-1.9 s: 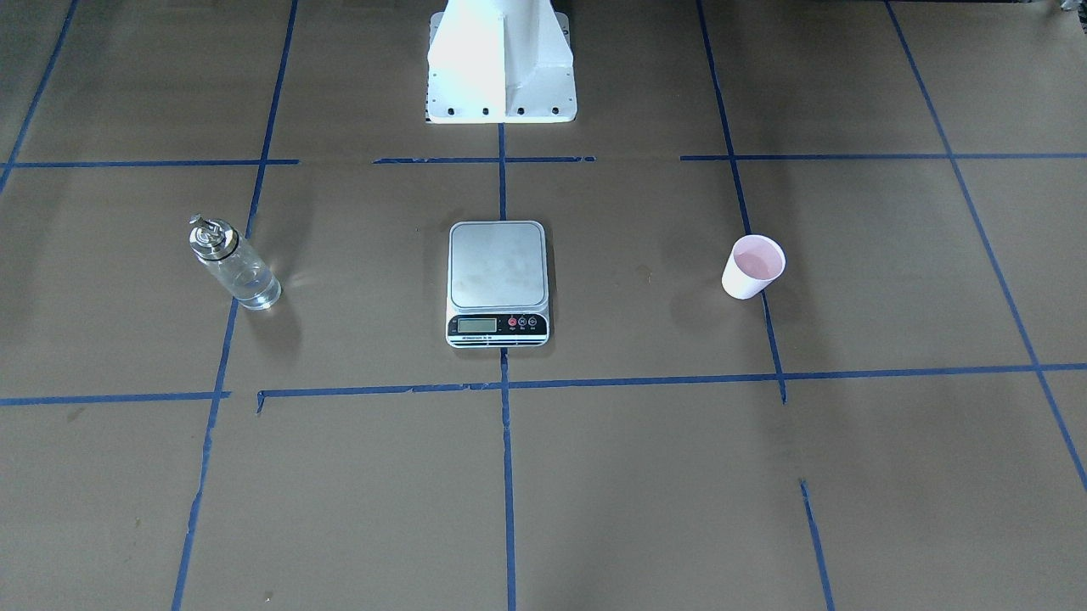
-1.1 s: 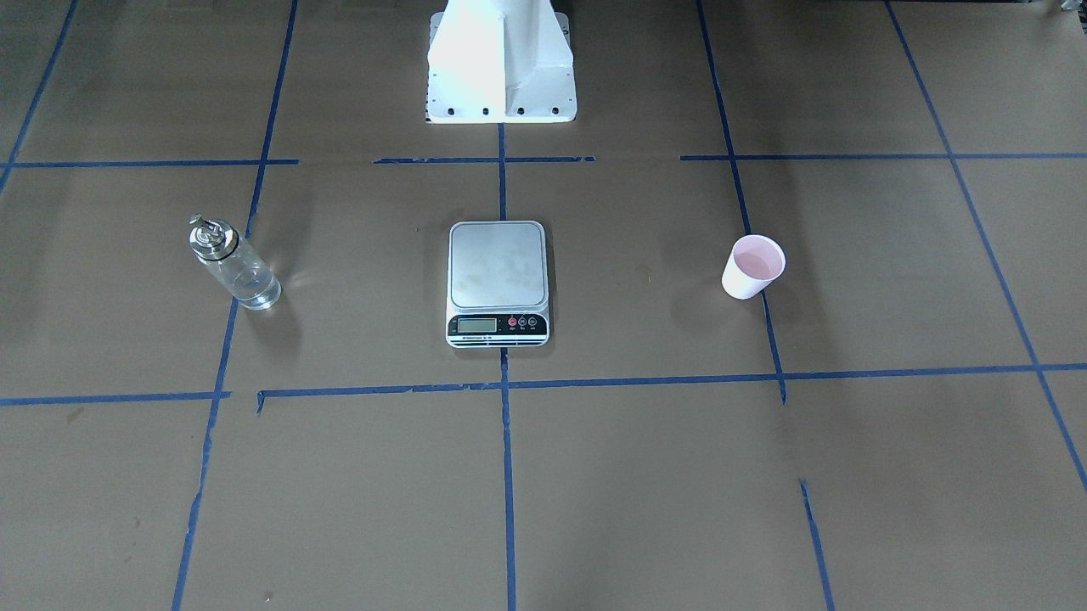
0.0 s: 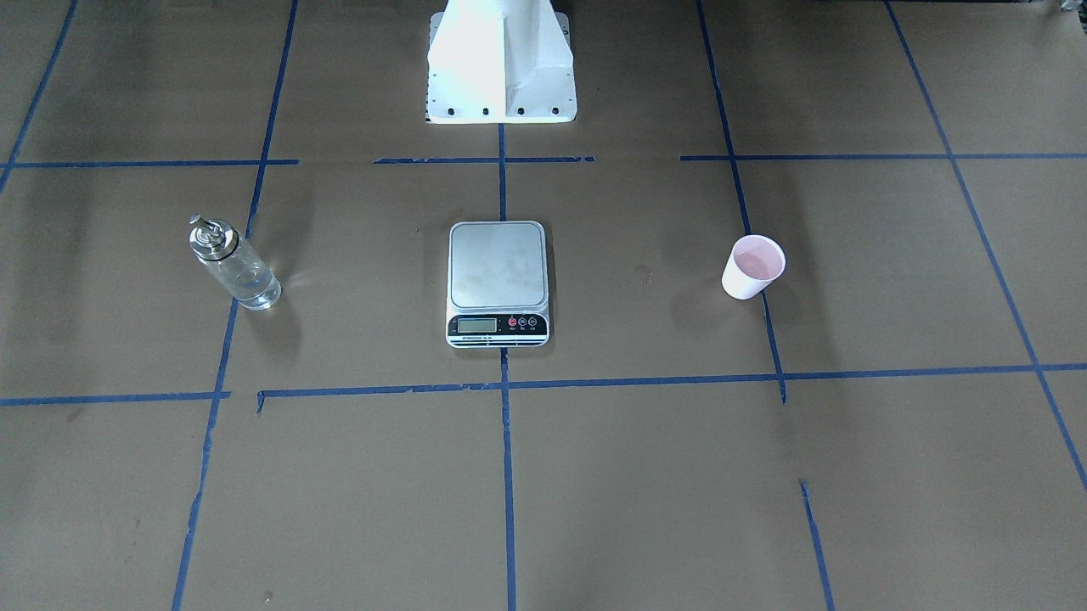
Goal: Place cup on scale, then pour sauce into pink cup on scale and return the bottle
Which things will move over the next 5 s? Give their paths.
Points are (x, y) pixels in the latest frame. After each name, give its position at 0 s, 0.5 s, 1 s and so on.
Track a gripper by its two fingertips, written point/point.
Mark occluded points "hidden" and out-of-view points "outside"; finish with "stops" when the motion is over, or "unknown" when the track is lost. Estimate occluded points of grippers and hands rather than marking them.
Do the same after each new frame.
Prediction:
pink cup: (752, 266) (752, 266) (752, 266) (752, 266) (752, 266) (752, 266) (752, 266) (752, 266) (746, 263) (730, 267) (651, 267)
robot's left gripper: outside outside/(1029, 244) (946, 297)/(887, 274) (858, 297)/(802, 285) (842, 290)/(787, 282) (818, 284)/(772, 276) (807, 273)/(763, 265) (785, 270)/(776, 268) (776, 265)/(774, 264) (764, 269)/(762, 268) (706, 285)/(705, 285)

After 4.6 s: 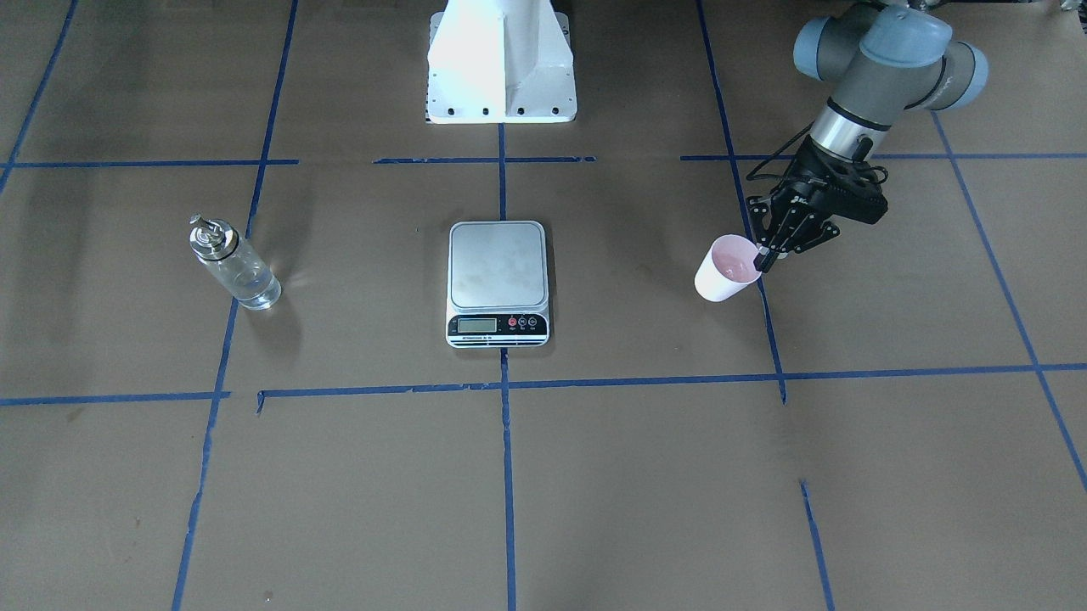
pink cup: (727, 268) (635, 267) (543, 265) (496, 262) stops
robot's left gripper: (759, 270)/(757, 270) (687, 287)/(685, 287) (561, 274)/(560, 274) (519, 253)/(517, 253) (519, 250)/(515, 250) (522, 250)/(512, 250) (572, 235)/(519, 231) (672, 257)/(603, 246) (920, 302)/(835, 286) outside outside
robot's right gripper: outside outside outside outside outside outside outside outside (54, 235)/outside (149, 160)/(69, 174) (231, 146)/(159, 158)

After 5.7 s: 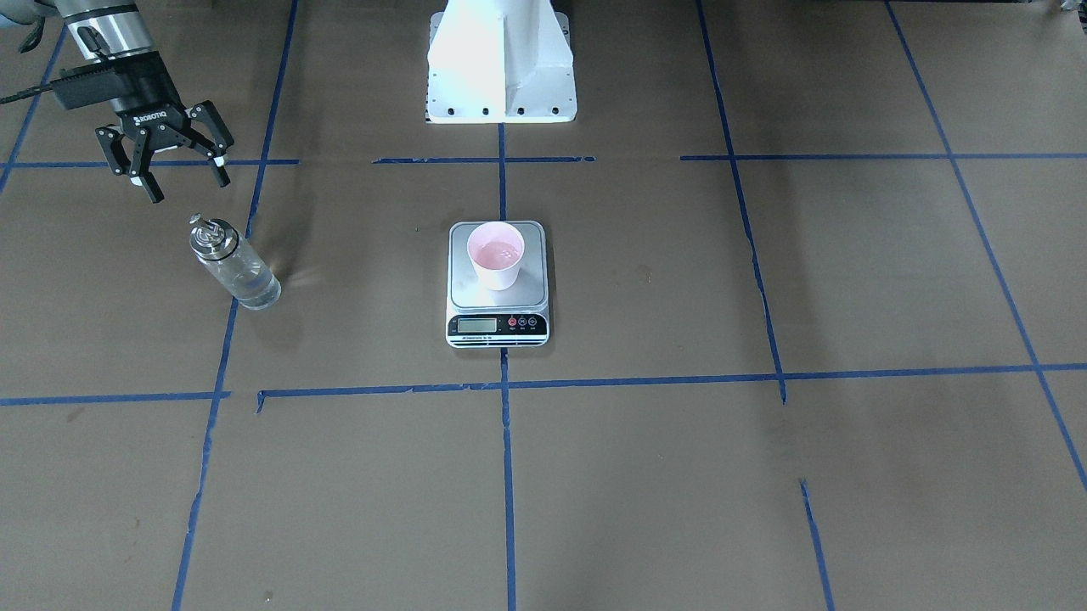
clear glass bottle with metal spout: (236, 265) (236, 265) (236, 265) (236, 265) (236, 265) (236, 265) (236, 264) (235, 260) (235, 256) (237, 254) (263, 261)
robot's right gripper: (221, 186)/(159, 200) (247, 209)/(185, 220) (271, 228)/(210, 239) (264, 237)/(201, 248) (264, 252)/(199, 262) (260, 260)/(194, 270) (273, 278)/(208, 288) (276, 285)/(211, 295) (261, 291)/(213, 297) (267, 279)/(218, 286) (284, 281)/(233, 290)

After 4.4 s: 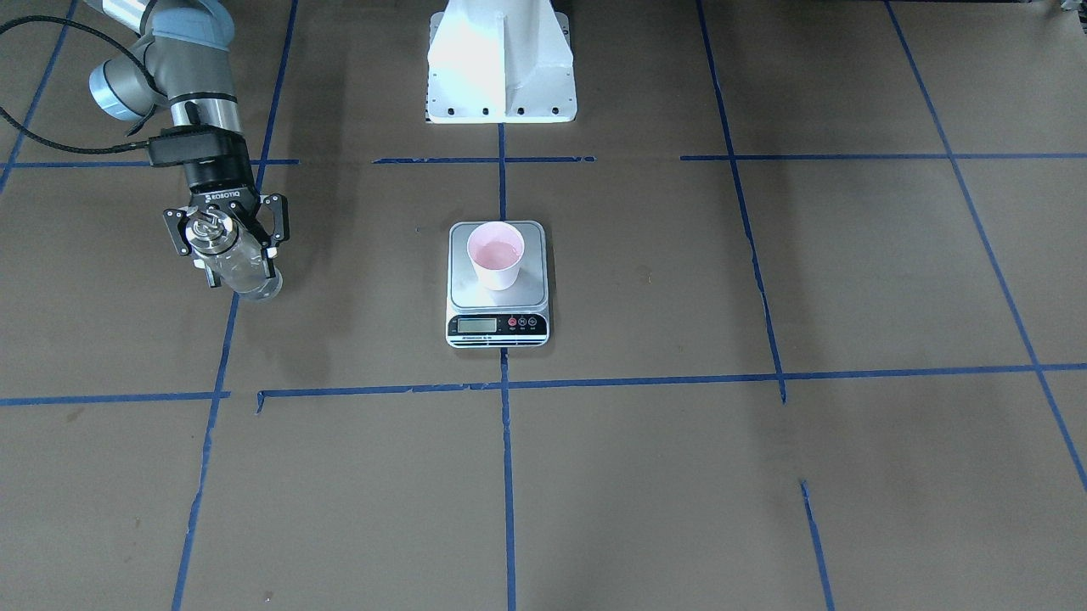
clear glass bottle with metal spout: (234, 253) (260, 260) (286, 267) (311, 275) (331, 267) (350, 259) (370, 250) stops
robot's right gripper: (267, 279)/(219, 286) (280, 281)/(229, 290) (306, 286)/(254, 296) (343, 301)/(292, 306) (360, 292)/(317, 292) (375, 275)/(352, 265) (371, 278)/(361, 263) (360, 282)/(360, 264) stops

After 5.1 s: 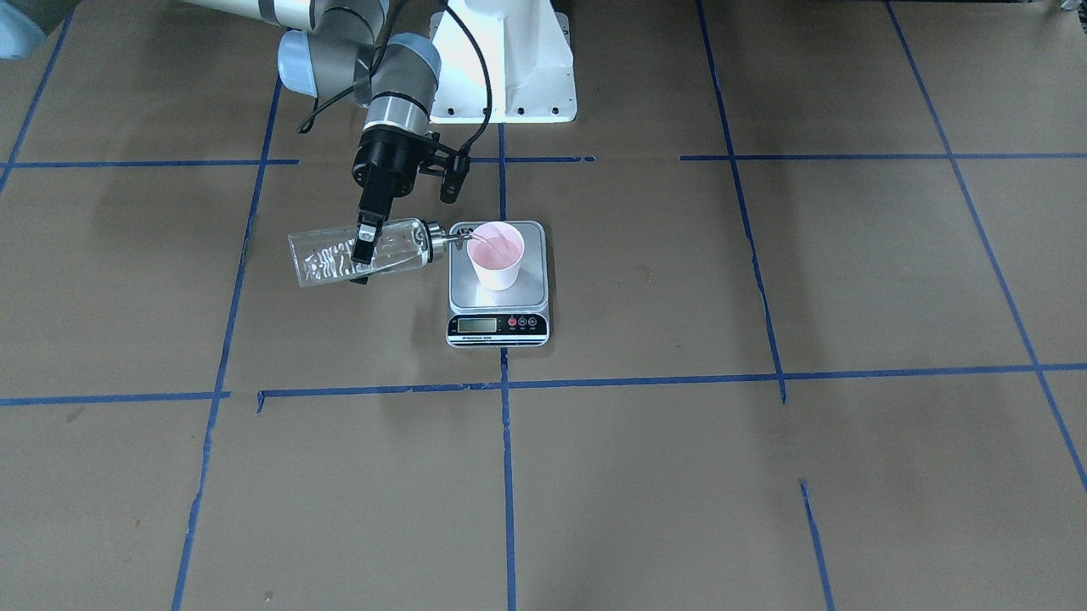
clear glass bottle with metal spout: (369, 251) (372, 250) (376, 249) (382, 243) (397, 223) (393, 213) (343, 226) (292, 240) (260, 244) (243, 247) (229, 251)
robot's right gripper: (357, 281)/(360, 263) (357, 281)/(360, 262) (363, 280)/(360, 262) (384, 279)/(365, 264) (414, 266)/(374, 260) (439, 234)/(386, 240) (387, 250)/(337, 256) (325, 265)/(276, 270) (292, 270)/(245, 274) (264, 269)/(218, 273) (257, 274)/(211, 277)

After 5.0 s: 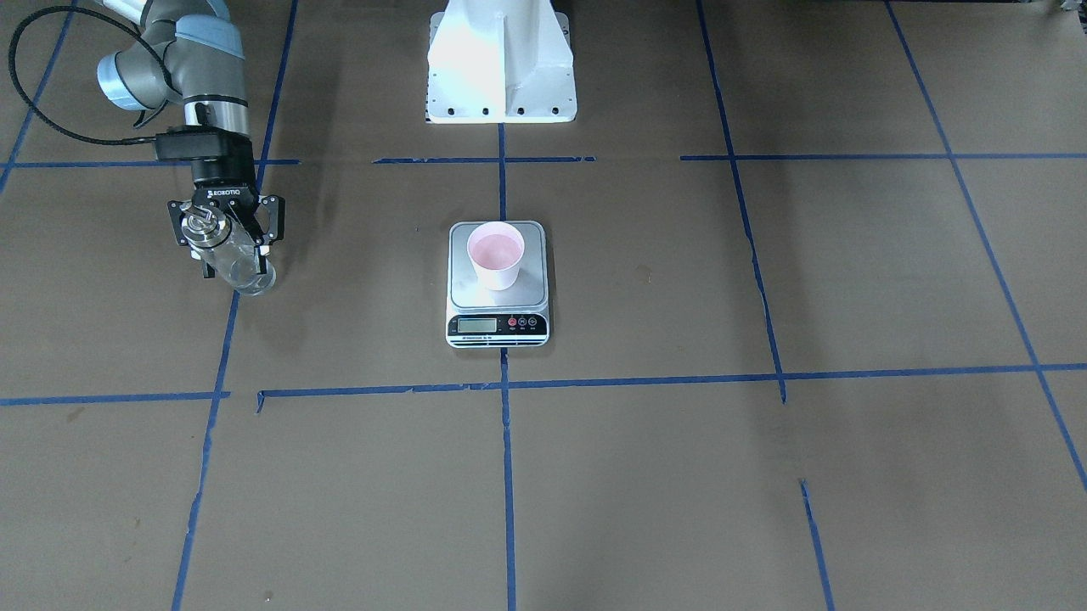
robot's right gripper: (257, 274)/(211, 277) (258, 279)/(213, 282) (258, 282)/(212, 284) (257, 282)/(211, 284) (258, 282)/(210, 284) (265, 276)/(200, 279) (264, 272)/(199, 276) (271, 255)/(208, 260) (268, 223)/(208, 232) (202, 218)/(140, 228) (117, 260)/(45, 270)

